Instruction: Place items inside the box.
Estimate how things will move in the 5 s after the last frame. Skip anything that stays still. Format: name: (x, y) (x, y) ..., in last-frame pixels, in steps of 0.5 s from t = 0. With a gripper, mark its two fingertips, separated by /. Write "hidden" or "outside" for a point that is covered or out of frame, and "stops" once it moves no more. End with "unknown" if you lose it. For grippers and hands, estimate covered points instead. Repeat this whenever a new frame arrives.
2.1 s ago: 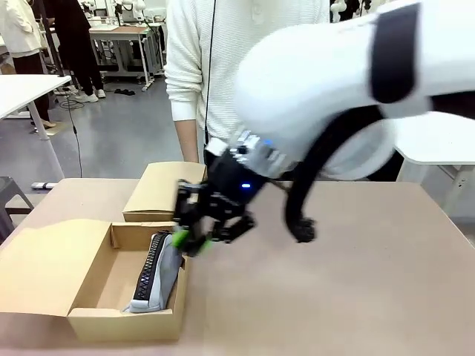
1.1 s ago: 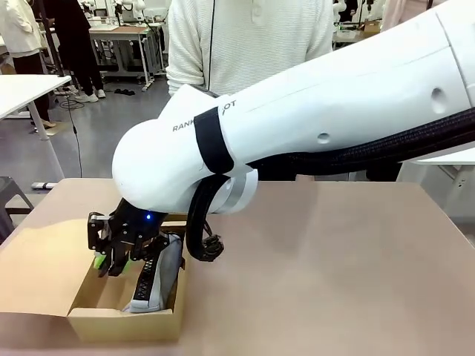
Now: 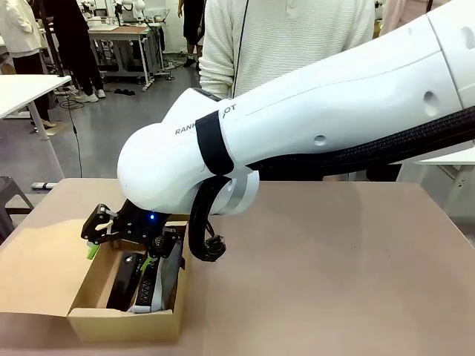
robot's right gripper: (138, 267)/(91, 255) (134, 264)/(86, 249) (148, 234)/(106, 204) (285, 209)/(276, 159) (395, 173)/(405, 125) (447, 190)/(474, 142) (435, 179)/(456, 131) stops

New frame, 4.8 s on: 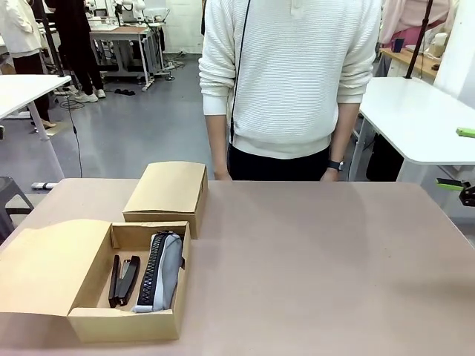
cardboard box with hinged lid: (98, 279) (98, 279) (98, 279) (98, 279) (98, 279) (98, 279) (98, 278) (96, 273) (99, 265) (114, 263) (121, 267)
robot's left gripper: outside outside/(13, 150) outside/(7, 188) outside/(11, 198) outside/(10, 232) (1, 271)/(26, 247) (15, 265)/(40, 241) (16, 249)/(45, 222) (18, 240)/(52, 209) (36, 236)/(73, 201) (76, 258)/(113, 223)

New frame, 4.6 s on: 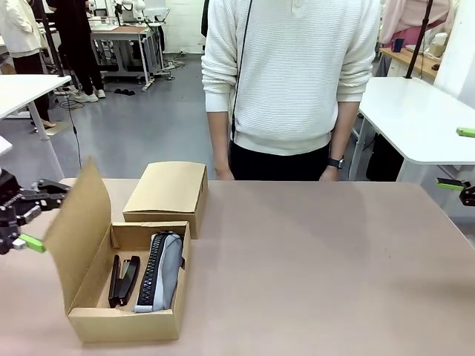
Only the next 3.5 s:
cardboard box with hinged lid: (117, 263) (121, 267) (126, 272) (130, 277) stops
robot's left gripper: (39, 239)/(77, 203) (86, 262)/(121, 226) (119, 254)/(143, 218) (135, 261)/(154, 227) (136, 263)/(154, 230) (107, 234)/(130, 204) (67, 170)/(84, 177) (61, 166)/(74, 179)

